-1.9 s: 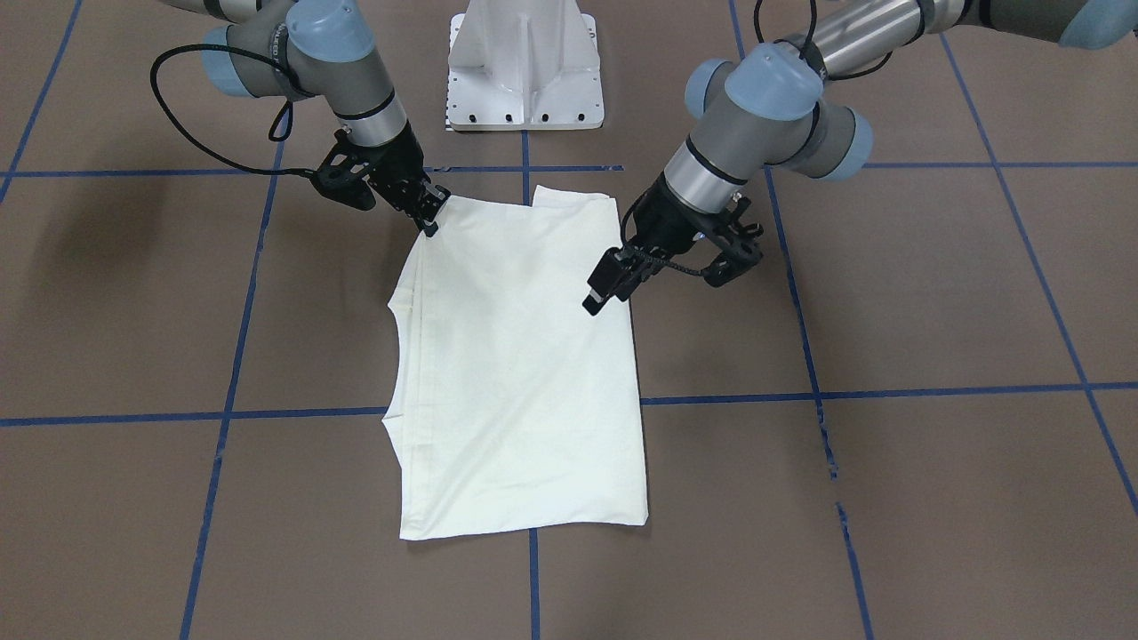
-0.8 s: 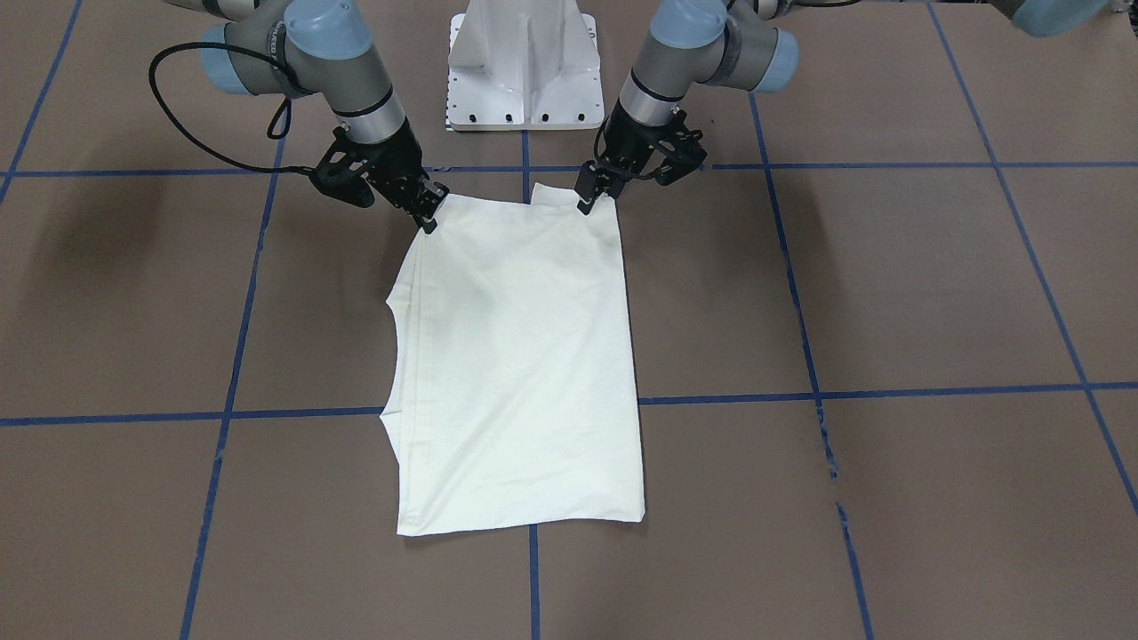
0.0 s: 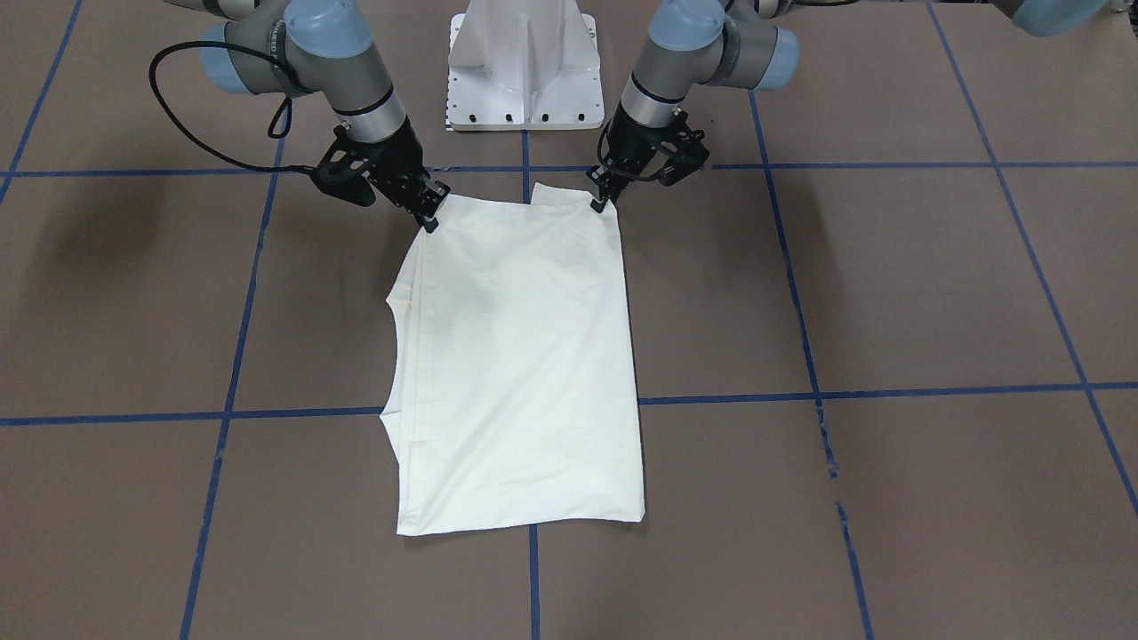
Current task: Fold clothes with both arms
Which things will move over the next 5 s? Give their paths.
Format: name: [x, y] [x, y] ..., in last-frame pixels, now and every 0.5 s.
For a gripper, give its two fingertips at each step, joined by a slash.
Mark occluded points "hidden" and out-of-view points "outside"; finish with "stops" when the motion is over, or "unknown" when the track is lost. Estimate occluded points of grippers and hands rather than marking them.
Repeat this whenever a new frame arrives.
white folded shirt: [516, 361] [516, 354] [512, 320] [505, 304] [511, 343] [517, 372] [520, 382] [524, 393] [525, 401] stops
robot's left gripper: [607, 204]/[593, 213] [594, 193]/[593, 193] [584, 132]/[583, 132] [588, 140]/[587, 140] [597, 234]/[596, 234] [623, 332]/[622, 333] [644, 407]/[643, 408] [670, 410]/[648, 418] [662, 347]/[655, 349] [622, 332]/[622, 332] [607, 335]/[606, 335]
robot's right gripper: [433, 231]/[431, 231] [434, 228]/[432, 227] [414, 193]/[412, 193] [398, 220]/[396, 219] [412, 304]/[409, 302] [436, 382]/[434, 380] [452, 446]/[449, 444] [448, 460]/[445, 458] [443, 464]/[440, 462] stops

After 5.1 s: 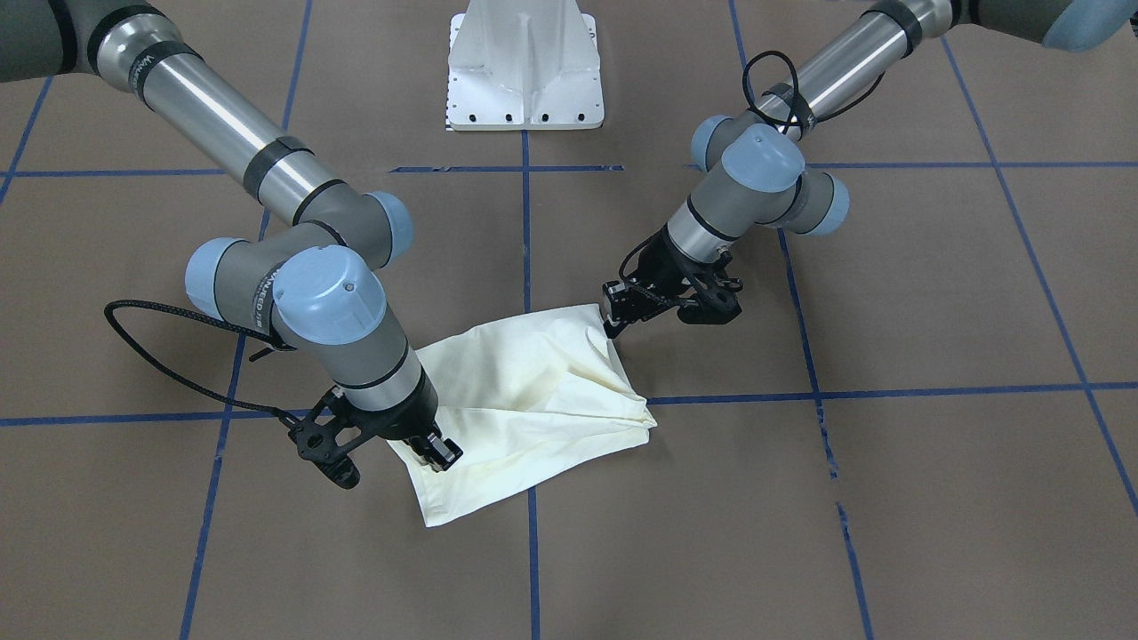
white folded shirt: [523, 405] [521, 403] [519, 402] [516, 402] [513, 402] [511, 403] [508, 405] [506, 407] stops
robot's left gripper: [605, 336]/[605, 336] [592, 335]/[592, 335] [574, 305]/[574, 305] [565, 278]/[564, 278] [592, 288]/[589, 287] [623, 316]/[613, 314] [633, 328]/[624, 326] [636, 333]/[626, 331] [639, 335]/[629, 334] [625, 340]/[615, 339] [568, 349]/[558, 349]
robot's right gripper: [442, 467]/[439, 464] [444, 466]/[441, 464] [443, 467]/[441, 465] [441, 467]/[438, 465] [436, 470]/[434, 468] [419, 499]/[402, 480] [471, 451]/[425, 414] [491, 395]/[477, 388] [491, 457]/[491, 457] [450, 526]/[450, 526] [424, 550]/[424, 550]

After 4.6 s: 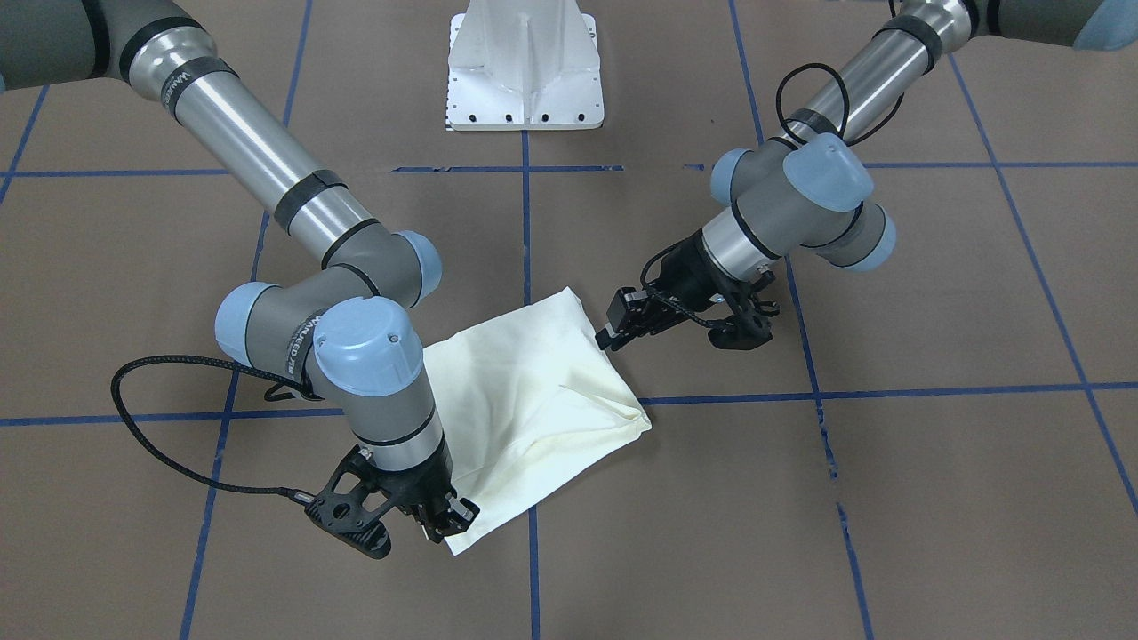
robot's left gripper: [608, 346]/[598, 345] [555, 348]/[545, 347] [547, 344]/[547, 344] [570, 338]/[569, 338] [595, 318]/[595, 318] [674, 321]/[674, 321] [848, 352]/[847, 352] [1017, 359]/[1016, 359] outside outside/[1136, 231] outside
robot's right gripper: [442, 536]/[442, 536] [416, 555]/[416, 555] [374, 555]/[374, 555] [364, 554]/[364, 554] [354, 557]/[354, 557] [281, 532]/[281, 532] [109, 486]/[109, 486] outside outside outside outside

